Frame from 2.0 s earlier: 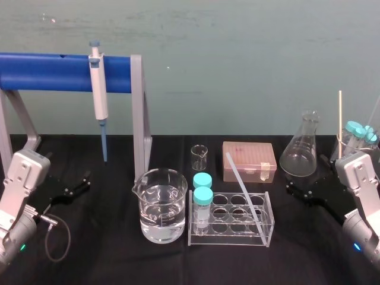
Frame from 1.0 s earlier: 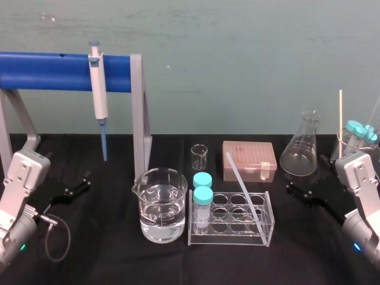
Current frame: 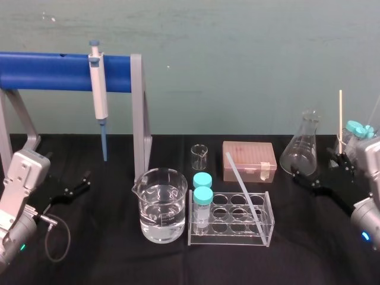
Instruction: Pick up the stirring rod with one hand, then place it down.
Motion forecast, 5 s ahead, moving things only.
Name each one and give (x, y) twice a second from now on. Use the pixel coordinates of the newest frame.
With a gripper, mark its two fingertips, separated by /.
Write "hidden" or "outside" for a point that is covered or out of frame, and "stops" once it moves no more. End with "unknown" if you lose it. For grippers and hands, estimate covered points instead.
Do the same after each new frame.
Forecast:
translucent white stirring rod: (246, 198) (247, 198) (249, 198) (249, 198) (249, 198) (249, 198) (249, 200) (248, 199) (248, 193) (257, 185) (269, 167)
robot's right gripper: (294, 163)/(326, 150) (267, 137)/(292, 129) (226, 167)/(245, 150) (215, 187)/(234, 168) (216, 190)/(234, 170) (218, 186)/(230, 173) (224, 181)/(228, 177) (226, 180)/(228, 178) (226, 170)/(228, 168) (239, 159)/(241, 157) (259, 149)/(261, 146)

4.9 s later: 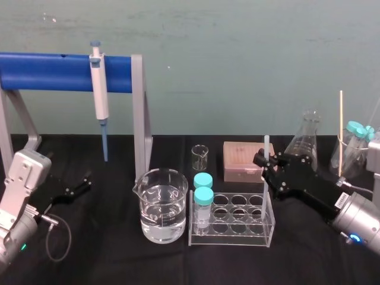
translucent white stirring rod: (265, 178) (283, 125) (281, 125) (278, 128) (278, 131) (279, 134) (279, 136) (278, 137) (277, 138) (276, 142) (272, 155)
robot's right gripper: (256, 154)/(259, 151) (281, 99)/(283, 97) (277, 99)/(279, 97) (273, 103)/(275, 101) (273, 107)/(275, 104) (275, 110)/(277, 107) (273, 111)/(276, 109) (272, 113)/(275, 110) (271, 114)/(273, 112) (271, 115)/(273, 113) (264, 129)/(266, 127)

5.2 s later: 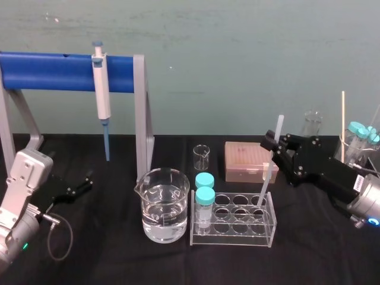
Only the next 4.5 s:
translucent white stirring rod: (271, 161) (270, 171) (269, 177) (264, 187) (261, 194) (257, 196) (254, 197) (252, 198) stops
robot's right gripper: (262, 139)/(263, 136) (260, 149)/(262, 147) (259, 154)/(260, 152) (253, 166)/(255, 164) (250, 173)/(252, 171) (250, 173)/(252, 172) (244, 176)/(254, 166) (240, 181)/(258, 162) (283, 153)/(313, 143) (295, 171)/(326, 166)

